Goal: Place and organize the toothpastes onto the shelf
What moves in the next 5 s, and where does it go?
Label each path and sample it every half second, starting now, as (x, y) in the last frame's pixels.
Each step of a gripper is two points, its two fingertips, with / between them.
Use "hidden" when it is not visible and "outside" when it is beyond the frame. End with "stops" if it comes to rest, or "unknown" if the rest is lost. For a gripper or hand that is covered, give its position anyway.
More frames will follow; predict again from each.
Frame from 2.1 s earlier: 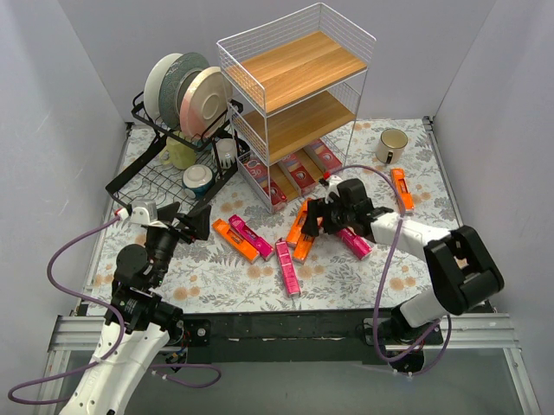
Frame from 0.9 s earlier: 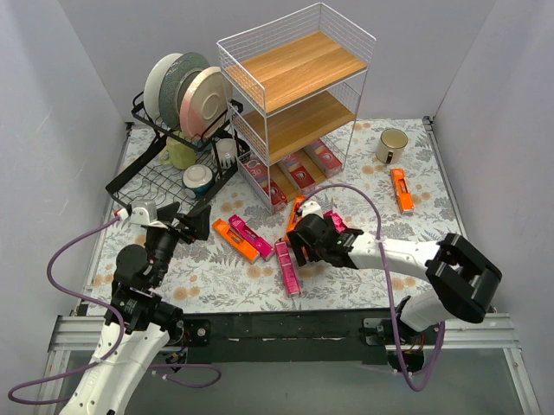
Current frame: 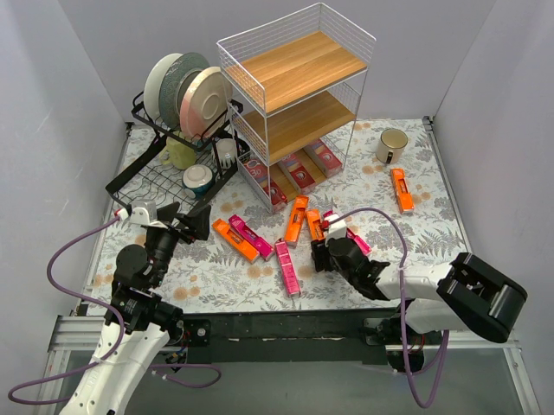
orange toothpaste box: (317, 233) (322, 233) (319, 222) (301, 176) (278, 141) (261, 131) stops
robot's right gripper: (312, 253)/(328, 246) (325, 252)/(335, 248) (324, 240)/(333, 236) (315, 190)/(325, 185) (289, 150)/(298, 144) (266, 146)/(276, 139) (262, 144)/(275, 135) (262, 144)/(274, 136) (261, 143)/(272, 137) (272, 139)/(283, 134) (269, 142)/(279, 138)

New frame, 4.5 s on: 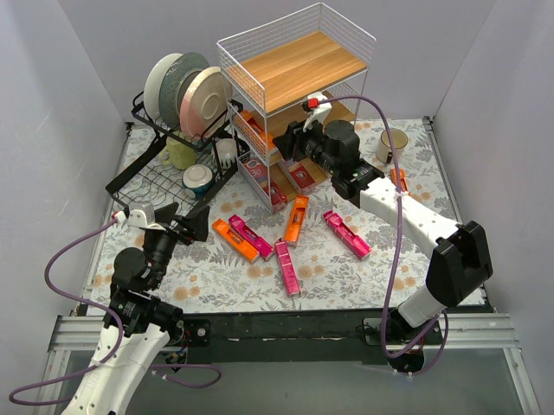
orange toothpaste box: (296, 220) (296, 220) (296, 220) (296, 220) (296, 220) (296, 220) (300, 219) (301, 218) (303, 219) (308, 216) (317, 198)
robot's right gripper: (272, 139)/(284, 134) (268, 143)/(279, 138) (264, 147)/(274, 142) (287, 155)/(309, 148) (292, 209)/(316, 204) (284, 227)/(307, 221) (303, 238)/(325, 231) (305, 247)/(322, 238) (305, 240)/(318, 234) (310, 245)/(319, 240) (325, 222)/(335, 216)

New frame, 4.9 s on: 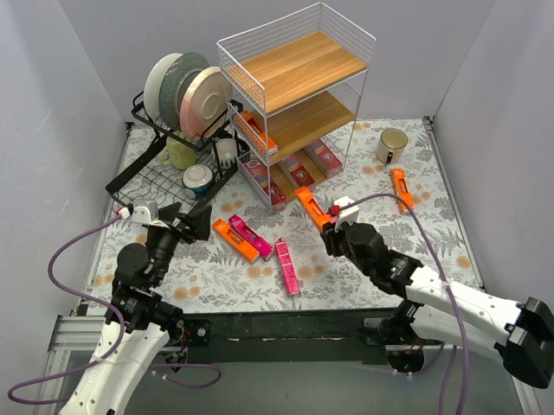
orange toothpaste box: (315, 210) (324, 148) (307, 121) (296, 122) (293, 124) (287, 127) (290, 124) stops
robot's right gripper: (322, 233)/(332, 227) (330, 175)/(341, 169) (307, 133)/(317, 127) (294, 129)/(306, 123) (291, 130)/(303, 124) (286, 133)/(297, 128) (291, 131)/(302, 127) (289, 137)/(311, 127) (295, 175)/(317, 161) (253, 279)/(264, 258) (253, 280)/(266, 262)

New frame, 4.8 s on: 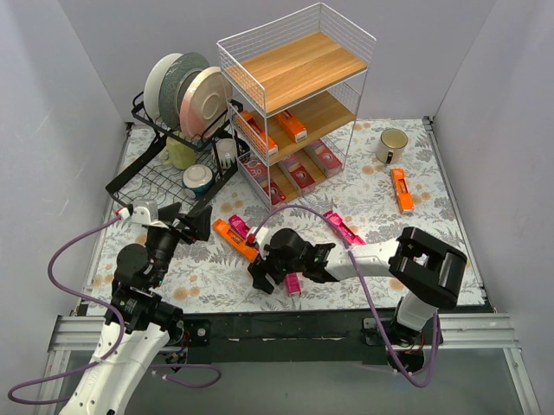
orange toothpaste box: (235, 240) (235, 240) (235, 239) (234, 239) (239, 242) (252, 239) (297, 207) (349, 161) (339, 120) (323, 115) (312, 117)
pink toothpaste box: (251, 237) (247, 231) (243, 225) stops
robot's right gripper: (253, 285)/(264, 265) (253, 270)/(267, 252) (246, 266)/(257, 248) (245, 266)/(254, 253) (250, 264)/(256, 255) (264, 263)/(270, 254) (303, 242)/(312, 233) (349, 192)/(361, 187) (342, 149)/(354, 144) (324, 130)/(334, 124) (313, 129)/(322, 123)

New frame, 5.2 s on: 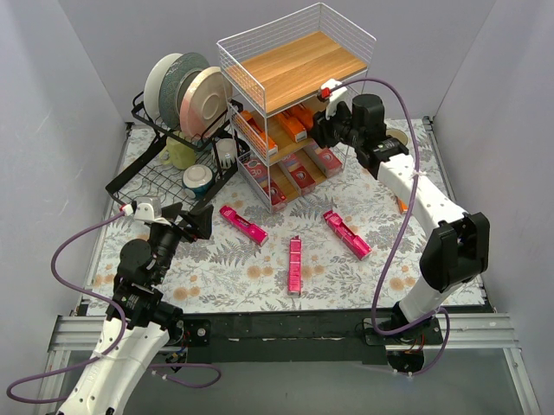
orange toothpaste box: (402, 190) (402, 190) (402, 190) (402, 190) (402, 190) (402, 190) (402, 190) (401, 190) (400, 190) (387, 188) (364, 190)
robot's right gripper: (308, 131)/(317, 124) (302, 135)/(310, 127) (310, 130)/(319, 124) (311, 129)/(320, 122) (308, 132)/(323, 120) (328, 133)/(354, 119) (387, 172)/(418, 172) (395, 199)/(421, 204) (395, 207)/(414, 211) (390, 207)/(400, 208) (363, 212)/(375, 210)

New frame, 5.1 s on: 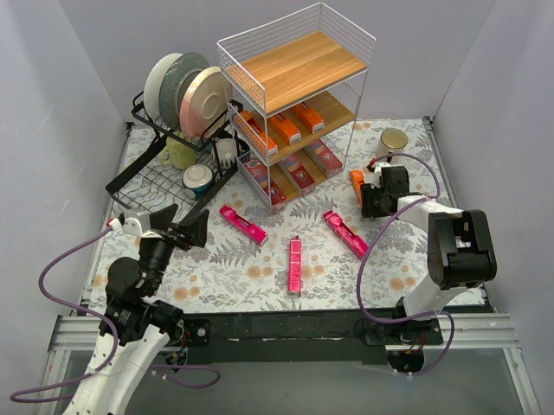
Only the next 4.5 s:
orange toothpaste box: (361, 190) (361, 191) (365, 178) (369, 129) (349, 119) (340, 109) (332, 106) stops
robot's right gripper: (363, 212)/(376, 210) (362, 212)/(376, 209) (368, 207)/(378, 206) (373, 156)/(385, 153) (357, 148)/(368, 143) (345, 125)/(355, 120) (336, 117)/(350, 109) (338, 124)/(350, 118) (337, 117)/(347, 112) (336, 115)/(353, 109)

